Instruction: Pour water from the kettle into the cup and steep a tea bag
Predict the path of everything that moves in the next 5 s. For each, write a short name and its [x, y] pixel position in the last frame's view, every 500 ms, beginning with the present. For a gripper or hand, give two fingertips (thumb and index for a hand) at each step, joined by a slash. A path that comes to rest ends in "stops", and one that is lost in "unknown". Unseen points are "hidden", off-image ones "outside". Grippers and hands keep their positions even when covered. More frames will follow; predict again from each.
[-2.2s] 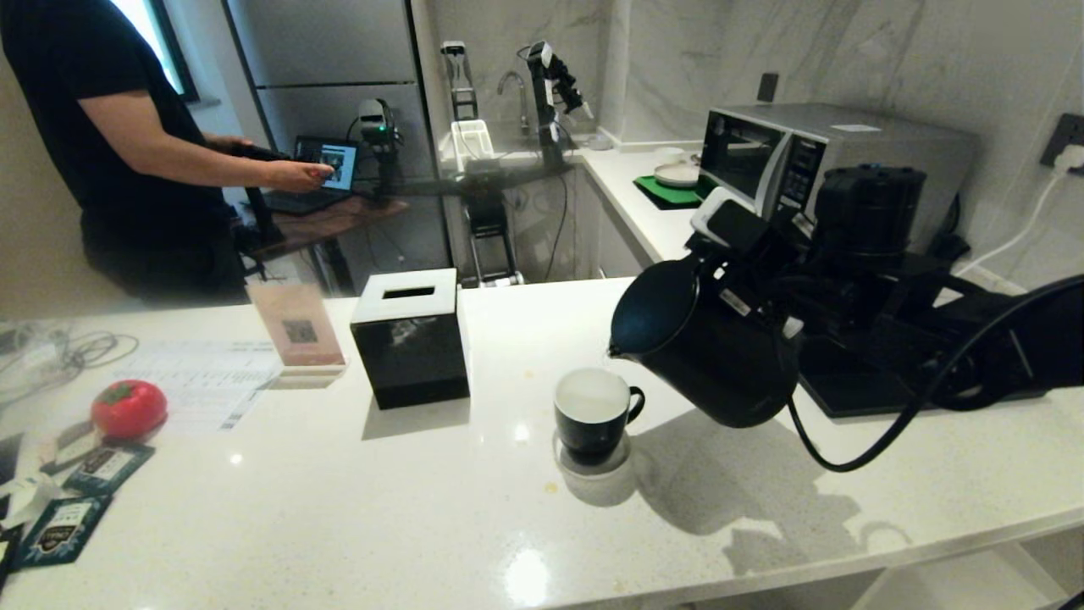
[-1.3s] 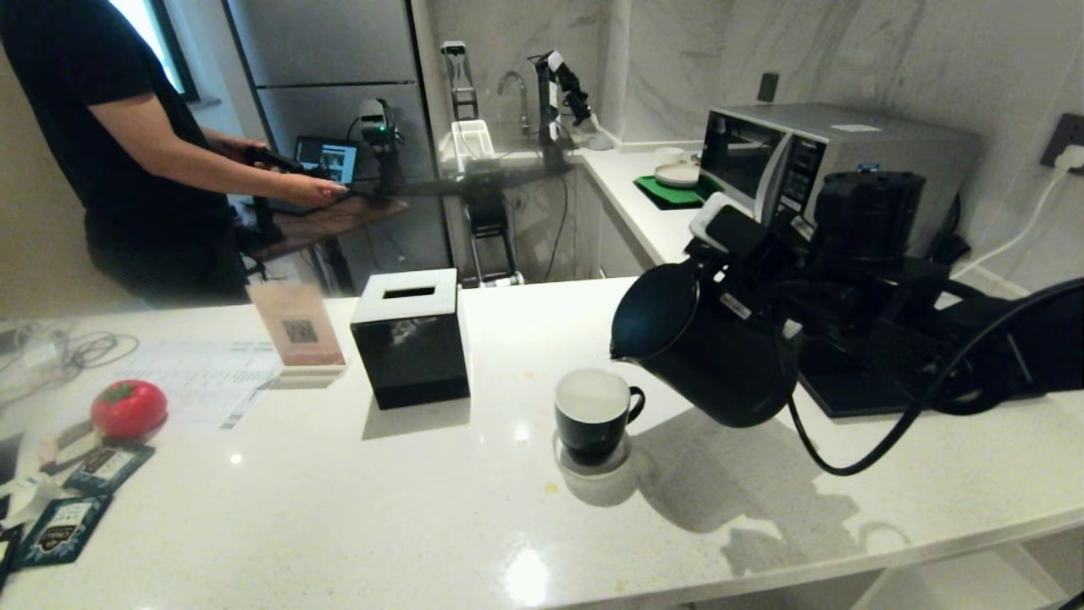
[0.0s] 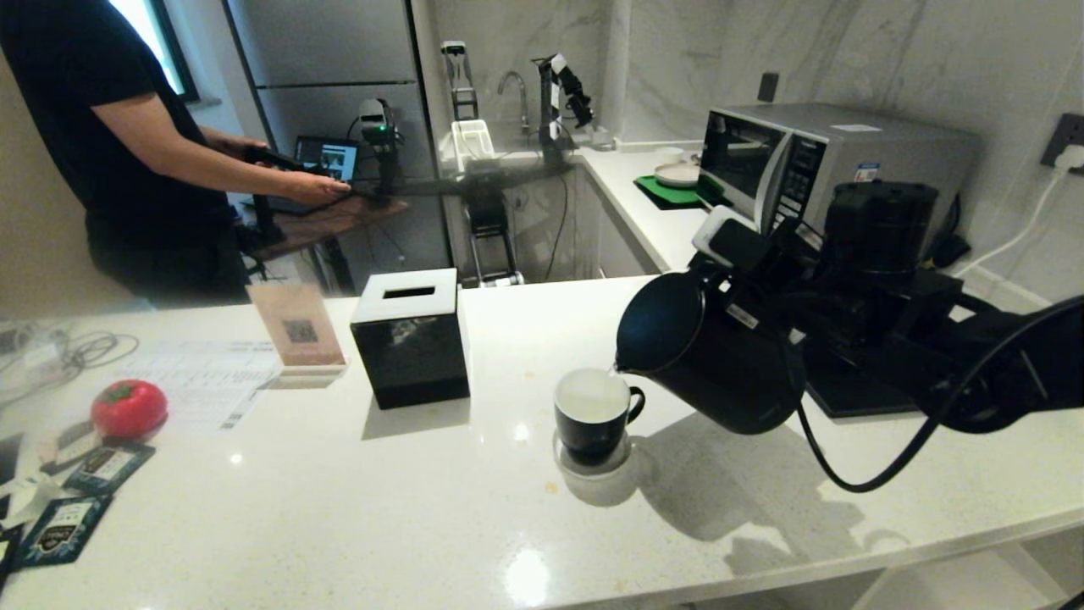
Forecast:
hand on the right: [345, 183]/[351, 190] [342, 162]/[354, 165] [340, 147]/[349, 144] [346, 157]/[355, 155] [352, 164]/[361, 166] [357, 169]/[367, 177] [362, 172]/[371, 182] [342, 164]/[351, 163] [307, 156]/[312, 142] [301, 152]/[308, 143] [301, 125]/[310, 132]
hand on the left: [259, 141]/[271, 151] [247, 140]/[257, 150] [239, 156]/[251, 166] outside outside outside outside outside [213, 154]/[224, 164] [212, 154]/[222, 164] outside
robot's right gripper: [704, 245]/[720, 225] [705, 244]/[720, 224] [705, 241]/[720, 221] [697, 243]/[712, 223] [696, 246]/[710, 226] [697, 245]/[711, 224] [697, 245]/[711, 225] [701, 248]/[714, 229] [708, 246]/[722, 227] [716, 239]/[733, 221] [740, 226]/[759, 209]

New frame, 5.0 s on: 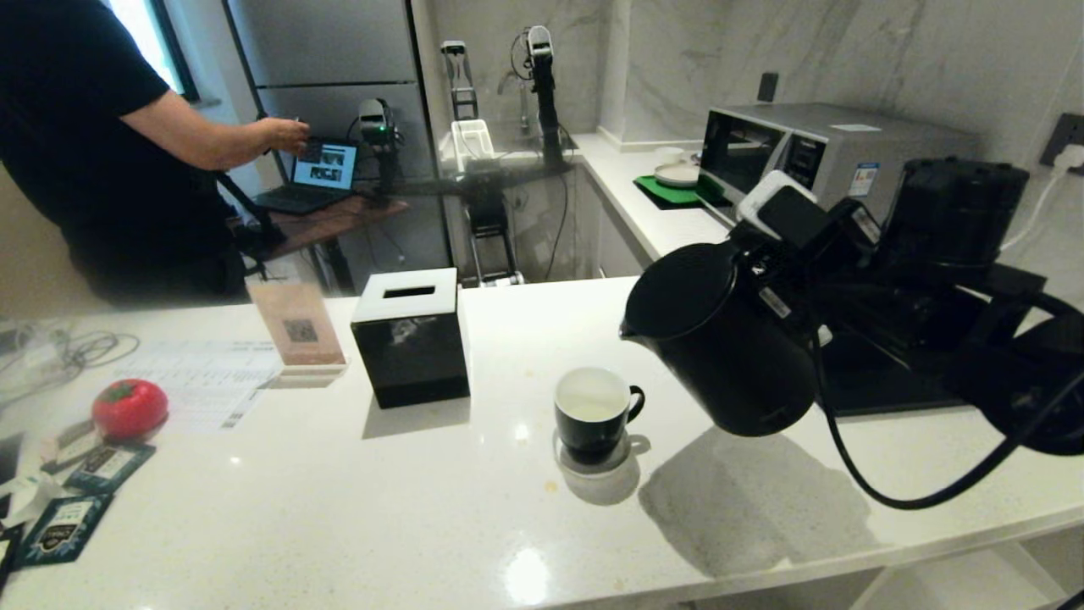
black electric kettle: [730, 334] [746, 315] [762, 297] [812, 279] [877, 269] [941, 265] [999, 279] [1033, 284] [1030, 298] [1024, 303] [1018, 309]
hand on the right: [301, 125]/[310, 132] [310, 117]/[318, 125] [318, 108]/[327, 118] [329, 124]/[338, 133] [338, 137]/[352, 149] [346, 130]/[363, 152] [353, 128]/[370, 150] stops
robot's right gripper: [740, 226]/[759, 209] [762, 216]/[782, 200] [781, 205]/[805, 193] [861, 197]/[888, 191] [942, 194]/[973, 190] [1015, 206]/[1048, 205] outside outside outside outside outside

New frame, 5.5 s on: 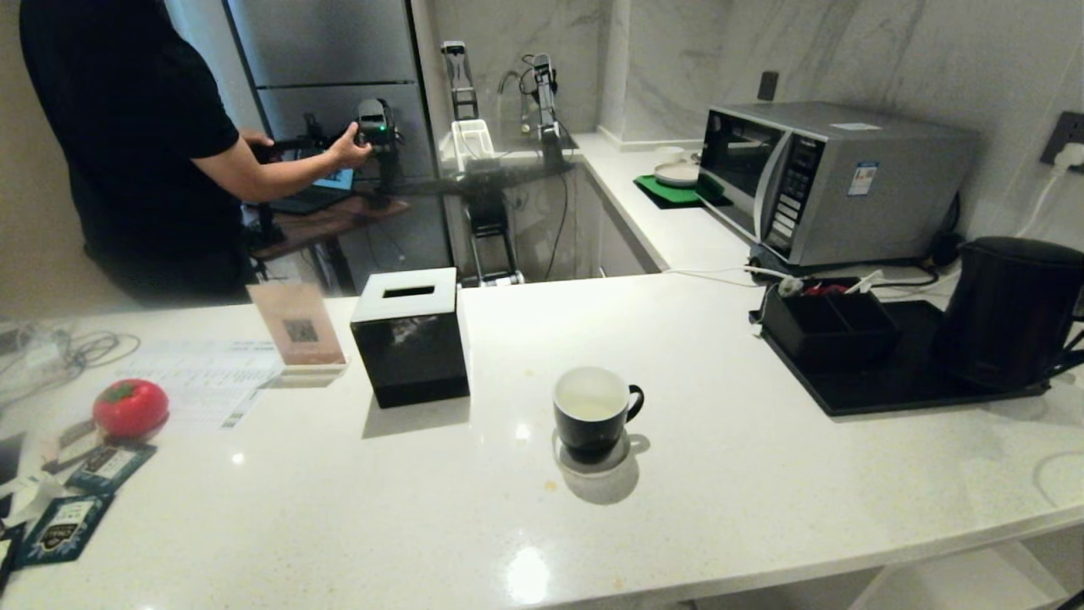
black electric kettle: [1013, 313] [1004, 310] [994, 307] [986, 304] stops
hand on the right: [356, 124]/[373, 147] [322, 126]/[335, 142] [288, 129]/[298, 137] [277, 156]/[285, 166] [282, 175]/[290, 187] [283, 176]/[291, 190] [276, 180]/[285, 193] [276, 180]/[285, 194] [279, 190]/[286, 202] [278, 211]/[283, 224] [257, 258]/[266, 272]
robot's right gripper: outside outside [1070, 265]/outside [1059, 260]/outside [1054, 272]/[1080, 276] [1056, 275]/[1082, 279] [1056, 278]/[1082, 282] [1048, 279]/outside [1034, 280]/outside [1023, 298]/outside [1024, 307]/outside

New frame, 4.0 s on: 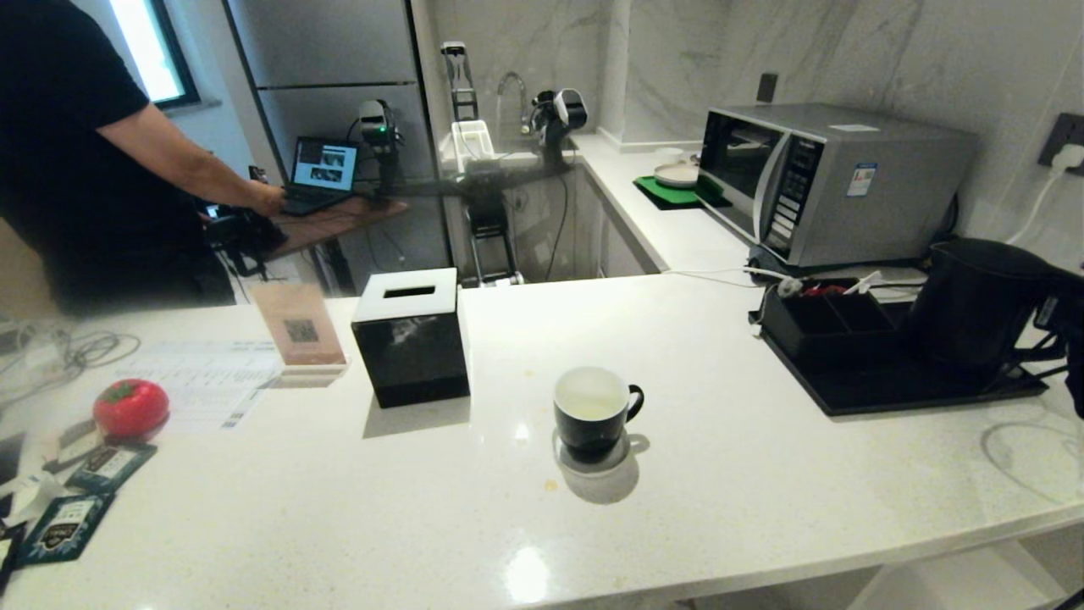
hand on the right: [279, 190]/[286, 202] [278, 211]/[283, 224] [257, 258]/[266, 272] [235, 292]/[253, 301] [232, 293]/[251, 302] [232, 293]/[251, 302] [232, 293]/[251, 302] [233, 293]/[254, 302] [244, 265]/[260, 274] [269, 194]/[279, 207] [274, 174]/[283, 187]
robot's right gripper: [1034, 280]/outside [1023, 298]/outside [1024, 307]/outside [1036, 316]/outside [1068, 373]/outside [1025, 450]/[1028, 451] [988, 562]/[991, 562] outside outside outside outside

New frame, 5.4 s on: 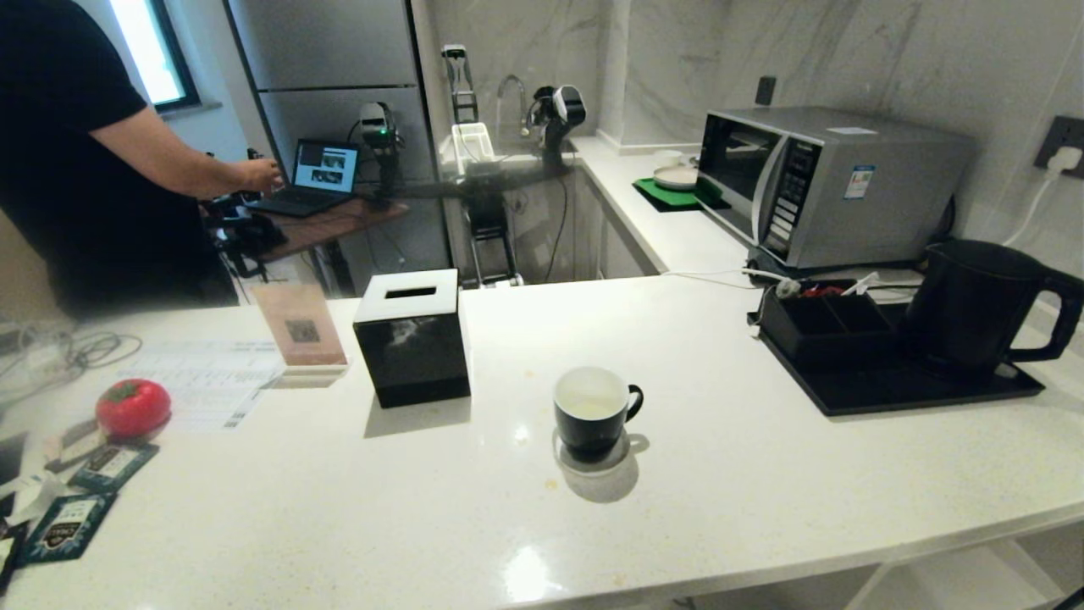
hand on the right: [274, 163]/[283, 175] [294, 155]/[303, 160] [307, 162]/[318, 171] [310, 145]/[331, 170] [313, 139]/[335, 161] [317, 139]/[340, 161] [324, 139]/[345, 161] [329, 139]/[350, 161] [332, 137]/[354, 159] stops
hand on the left: outside outside [215, 153]/[225, 162] [226, 146]/[240, 155] [232, 144]/[246, 152] [234, 142]/[247, 151] [237, 140]/[250, 149] [240, 139]/[254, 147] [243, 137]/[257, 146] stops
robot's right gripper: outside outside outside outside outside outside outside outside [981, 295]/[984, 296] [874, 279]/[876, 279] [817, 279]/[821, 279]

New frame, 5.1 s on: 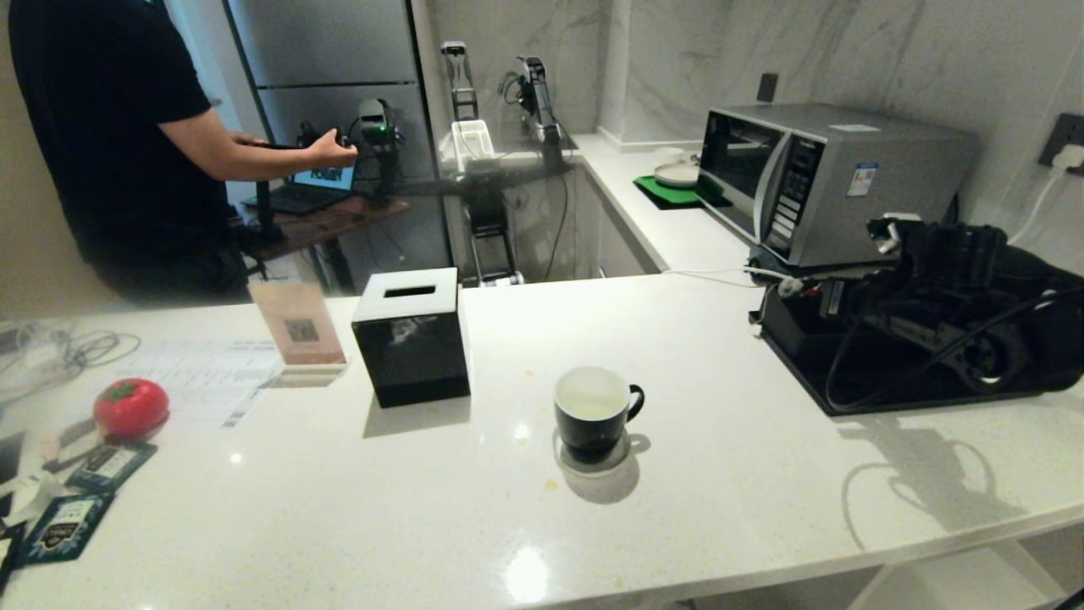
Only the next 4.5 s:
robot's right gripper: [810, 276]/[819, 277] [789, 245]/[832, 248] [775, 254]/[829, 258] [768, 244]/[827, 246] [759, 253]/[818, 253] [756, 262]/[815, 262] [757, 268]/[807, 267] [780, 265]/[782, 265] [778, 262]/[779, 262] [783, 246]/[784, 246]

